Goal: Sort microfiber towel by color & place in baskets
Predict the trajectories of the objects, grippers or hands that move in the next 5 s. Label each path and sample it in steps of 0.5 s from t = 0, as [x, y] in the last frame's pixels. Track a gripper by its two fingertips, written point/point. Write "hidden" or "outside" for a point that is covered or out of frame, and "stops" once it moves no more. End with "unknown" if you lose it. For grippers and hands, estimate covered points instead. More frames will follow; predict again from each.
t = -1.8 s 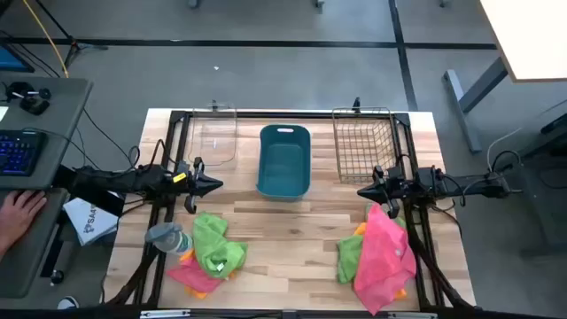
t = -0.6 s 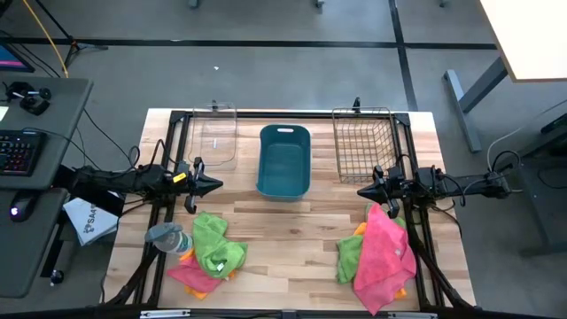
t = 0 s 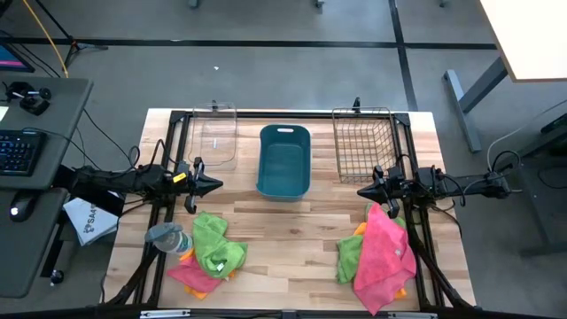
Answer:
robot's right gripper: [357, 193]/[357, 193] [357, 193]/[357, 193] [357, 193]/[357, 193] [357, 193]/[357, 193] [357, 193]/[357, 193] [357, 193]/[357, 193] [357, 193]/[357, 193] [394, 143]/[394, 143] [361, 206]/[362, 204] [374, 234]/[385, 229] [361, 240]/[373, 237]

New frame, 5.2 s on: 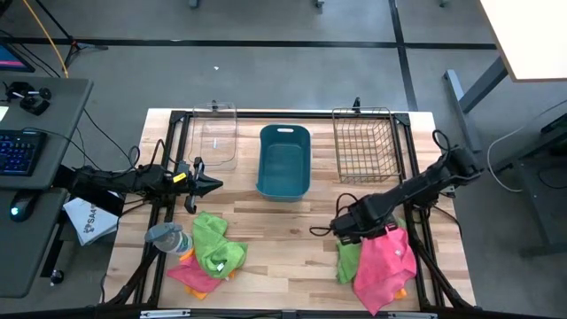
pink microfiber towel: [384, 258] [384, 263] [387, 199] [389, 135] [377, 146] [365, 156] stops
robot's right gripper: [360, 242]/[372, 238] [379, 237]/[379, 237] [367, 147]/[367, 147] [384, 120]/[384, 120] [370, 135]/[370, 135] [363, 140]/[370, 138] [322, 151]/[326, 149] [274, 251]/[275, 244] [247, 284]/[244, 267] [232, 277]/[225, 260] [233, 271]/[227, 255]

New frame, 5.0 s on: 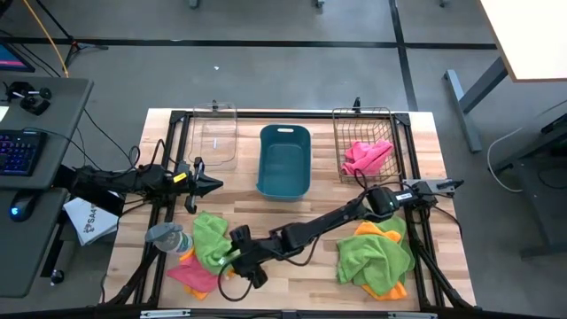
green microfiber towel: [215, 245] [214, 244] [222, 214] [268, 154] [285, 166] [287, 168] [284, 177] stops
robot's right gripper: [233, 271]/[227, 255] [229, 257]/[228, 254] [230, 189]/[230, 189] [273, 131]/[273, 131] [302, 135]/[302, 135] [288, 152]/[288, 152] [285, 163]/[286, 162] [292, 175]/[298, 161] [352, 248]/[356, 230] [373, 258]/[381, 241] [377, 256]/[380, 250]

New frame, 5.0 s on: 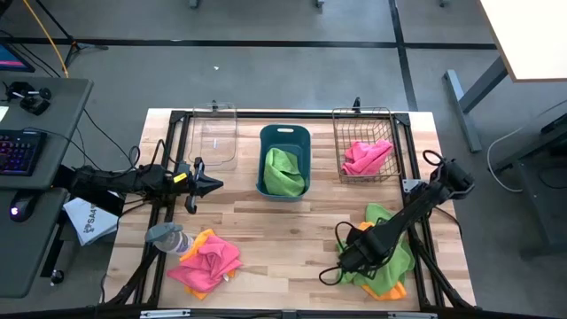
green microfiber towel: [373, 262] [324, 199] [284, 151] [283, 162] stops
orange microfiber towel: [375, 261] [375, 261] [375, 261] [375, 261] [375, 261] [375, 261] [375, 261] [375, 261] [375, 261] [352, 234] [324, 196]
robot's right gripper: [377, 256]/[380, 250] [339, 215]/[339, 215] [298, 131]/[298, 131] [295, 156]/[295, 156] [290, 164]/[295, 154] [313, 213]/[317, 196] [359, 246]/[367, 229] [368, 235]/[376, 219] [372, 231]/[375, 225] [347, 224]/[347, 224] [284, 114]/[284, 114]

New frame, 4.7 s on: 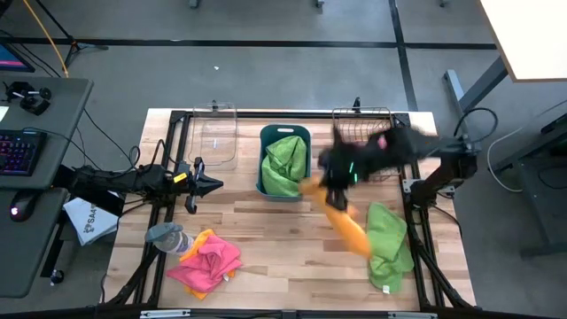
orange microfiber towel: [338, 215] [314, 183] [291, 150] [271, 155] [268, 164] [270, 172] [274, 178] [243, 149] [204, 110] [219, 122] [215, 135]
robot's left gripper: [223, 185]/[223, 185] [223, 185]/[223, 185] [222, 183]/[222, 183] [206, 158]/[206, 159] [242, 138]/[244, 154] [269, 141]/[269, 162] [286, 162]/[280, 182] [275, 149]/[275, 149] [202, 84]/[202, 84] [212, 95]/[212, 95] [212, 123]/[212, 123]
robot's right gripper: [319, 187]/[319, 187] [270, 94]/[270, 94] [273, 105]/[273, 105] [279, 119]/[279, 119] [281, 127]/[281, 127] [276, 143]/[276, 143] [270, 147]/[270, 147] [271, 142]/[271, 137] [290, 143]/[294, 128] stops

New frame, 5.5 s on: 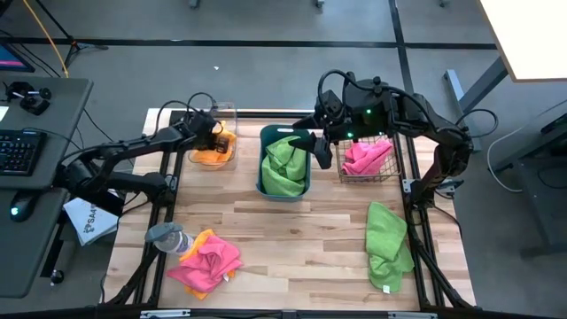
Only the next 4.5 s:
robot's left gripper: [214, 140]/[215, 140] [214, 130]/[222, 134] [219, 131]/[227, 135] [238, 131]/[245, 135] [234, 131]/[242, 137] [218, 130]/[226, 136] [222, 131]/[230, 136] [231, 183]/[234, 191] [227, 224]/[227, 235] [220, 245]/[216, 257]
robot's right gripper: [290, 143]/[294, 128] [292, 145]/[297, 130] [293, 146]/[297, 130] [294, 143]/[299, 128] [293, 142]/[299, 127] [294, 142]/[300, 127] [295, 140]/[301, 125] [298, 142]/[304, 126] [301, 153]/[306, 137] [302, 161]/[307, 145]

